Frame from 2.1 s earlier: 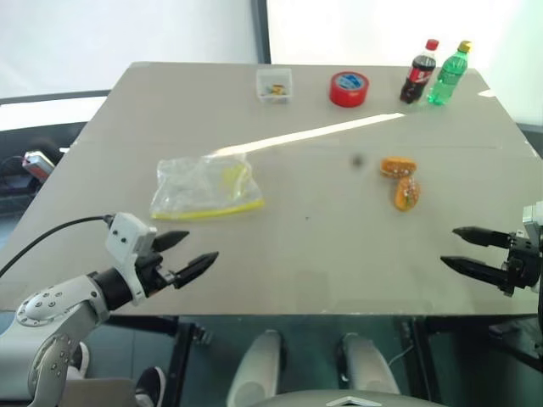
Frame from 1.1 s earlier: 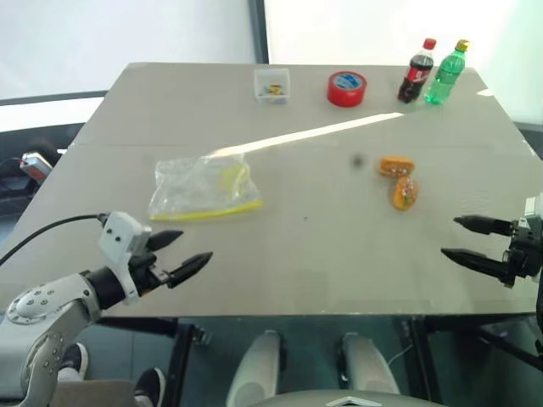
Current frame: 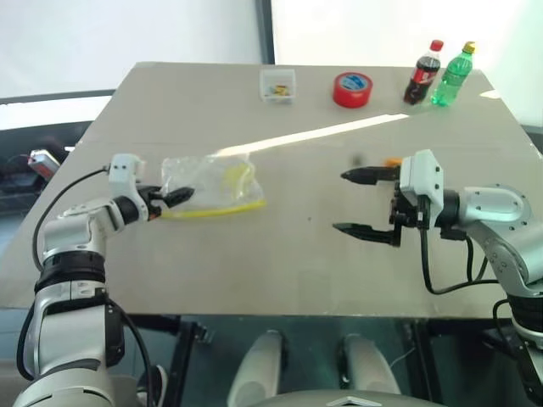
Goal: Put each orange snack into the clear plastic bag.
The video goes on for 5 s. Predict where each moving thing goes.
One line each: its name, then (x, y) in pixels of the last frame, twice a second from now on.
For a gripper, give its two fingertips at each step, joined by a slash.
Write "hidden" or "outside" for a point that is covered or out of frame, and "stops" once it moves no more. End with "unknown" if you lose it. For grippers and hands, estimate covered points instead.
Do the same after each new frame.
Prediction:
clear plastic bag with yellow zipper: (211, 187) (236, 195) (283, 207) (278, 204) (279, 192) (282, 178) (281, 170) stops
left gripper: (170, 190)/(194, 190) (201, 206)/(207, 202) (250, 215)/(254, 213) (248, 215)/(254, 212) (244, 199)/(257, 199) (240, 189)/(252, 204) (245, 189)/(252, 205) (242, 187)/(248, 199) (245, 190)/(246, 196) stops
right gripper: (340, 176)/(332, 225) (335, 178)/(324, 224) (313, 205)/(307, 241) (317, 209)/(317, 219) (317, 203)/(317, 208) (321, 186)/(321, 190) (319, 173)/(319, 177) (316, 171)/(315, 175) (318, 167)/(314, 179) (316, 169)/(310, 185) (301, 182)/(300, 186)

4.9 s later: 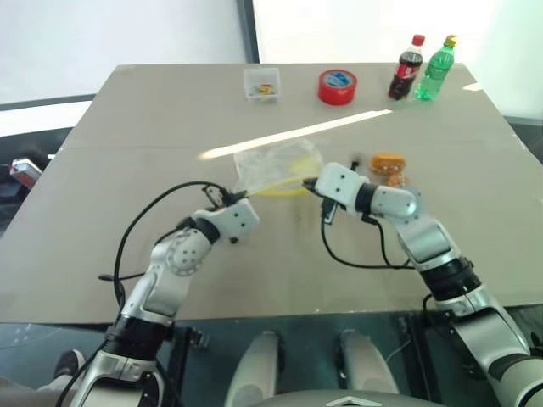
clear plastic bag with yellow zipper: (279, 169) (282, 173) (281, 171) (281, 170) (281, 169) (280, 168) (283, 164) (282, 157) (283, 159) (284, 159) (288, 160)
wrapped orange snack: (401, 192) (401, 192) (401, 192) (401, 192) (401, 192) (401, 192) (401, 192) hidden (397, 191) (380, 190) (332, 186)
left gripper: (246, 191)/(248, 194) (254, 193)/(256, 197) (254, 193)/(256, 197) (253, 193)/(255, 196) (253, 192)/(255, 196) (258, 192)/(260, 195) (253, 185)/(255, 188) (253, 178)/(254, 182) (253, 179)/(255, 182) stops
right gripper: (303, 180)/(302, 184) (297, 188)/(296, 191) (299, 184)/(298, 189) (300, 180)/(299, 186) (303, 176)/(300, 186) (301, 162)/(290, 192) (322, 171)/(304, 208) (392, 170)/(359, 183) (408, 183)/(382, 192) (389, 185)/(372, 194) (341, 183)/(328, 193)

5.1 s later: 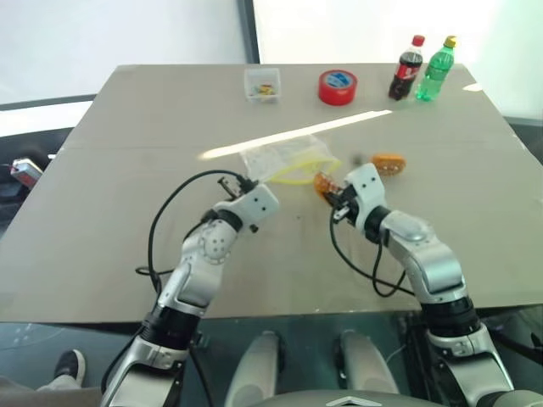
clear plastic bag with yellow zipper: (288, 160) (299, 162) (303, 165) (303, 171) (301, 171) (300, 171) (300, 171) (299, 169) (293, 164) stops
wrapped orange snack: (326, 186) (319, 170) (315, 169) (312, 178) (308, 178) (305, 178) (305, 178) (303, 176) (300, 170) (300, 164) (301, 165)
wrapped orange snack: (391, 165) (391, 165) (391, 165) (390, 164) (389, 164) (387, 163) (372, 159) (311, 179) (316, 167) (311, 155) (313, 157)
left gripper: (258, 180)/(260, 183) (274, 186)/(276, 189) (278, 186)/(279, 190) (271, 183)/(272, 187) (267, 182)/(268, 186) (264, 181)/(266, 185) (263, 181)/(265, 185) (266, 180)/(267, 183) (271, 181)/(273, 185) (279, 183)/(281, 187) (280, 184)/(282, 187)
right gripper: (335, 183)/(322, 193) (329, 167)/(318, 177) (328, 167)/(312, 181) (344, 174)/(323, 193) (371, 163)/(355, 182) (389, 156)/(380, 172) (375, 154)/(370, 166) (317, 177)/(312, 189) (320, 163)/(315, 172) (312, 150)/(306, 161) (316, 149)/(303, 170)

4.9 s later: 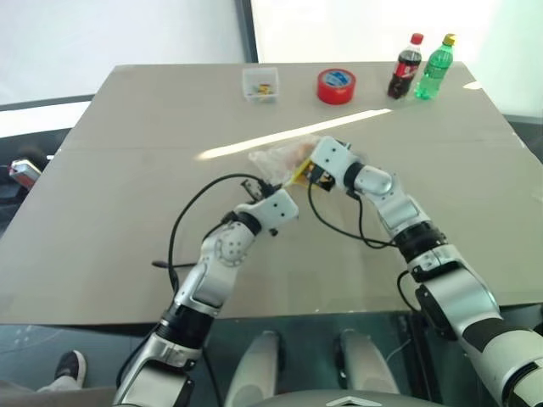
clear plastic bag with yellow zipper: (292, 161) (295, 163) (295, 163) (295, 163) (298, 162) (307, 161) (316, 161) stops
wrapped orange snack: (301, 164) (302, 167) (301, 167) (301, 167) (301, 169) (301, 173) stops
wrapped orange snack: (311, 155) (317, 163) (316, 165) (316, 165) (316, 166) (318, 169) (322, 172) stops
left gripper: (281, 184)/(283, 187) (278, 183)/(280, 187) (277, 184)/(278, 187) (276, 185)/(278, 188) (277, 176)/(279, 180) (282, 155)/(283, 159) (288, 138)/(289, 142) stops
right gripper: (315, 149)/(305, 169) (319, 148)/(299, 173) (353, 173)/(343, 202) (343, 163)/(340, 178) (339, 152)/(338, 161) (343, 136)/(339, 156) (327, 133)/(324, 161) (313, 133)/(312, 152) (299, 133)/(299, 142) (293, 132)/(294, 139) (293, 128)/(294, 142)

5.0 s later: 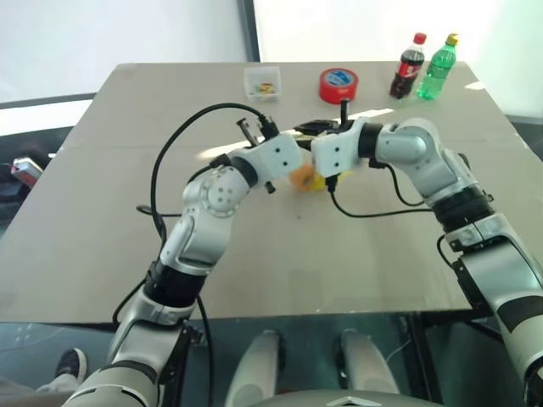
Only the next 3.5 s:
clear plastic bag with yellow zipper: (318, 161) (318, 161) (318, 161) (318, 161) (319, 163) (319, 165) (314, 116) (308, 161)
wrapped orange snack: (303, 176) (303, 176) (303, 176) (303, 176) (304, 176) (305, 175) (297, 128) (298, 159)
wrapped orange snack: (322, 172) (322, 172) (322, 172) (322, 172) (324, 171) (326, 170) (322, 128) (322, 156)
left gripper: (289, 137)/(291, 141) (289, 137)/(291, 141) (290, 137)/(292, 141) (290, 137)/(292, 141) (287, 139)/(288, 142) (283, 140)/(284, 143) (264, 80)/(266, 84) (253, 167)/(263, 176)
right gripper: (293, 128)/(294, 142) (293, 129)/(294, 140) (292, 129)/(294, 142) (292, 132)/(294, 139) (323, 139)/(324, 144) (361, 146)/(361, 150) (366, 94)/(365, 99) (376, 176)/(371, 191)

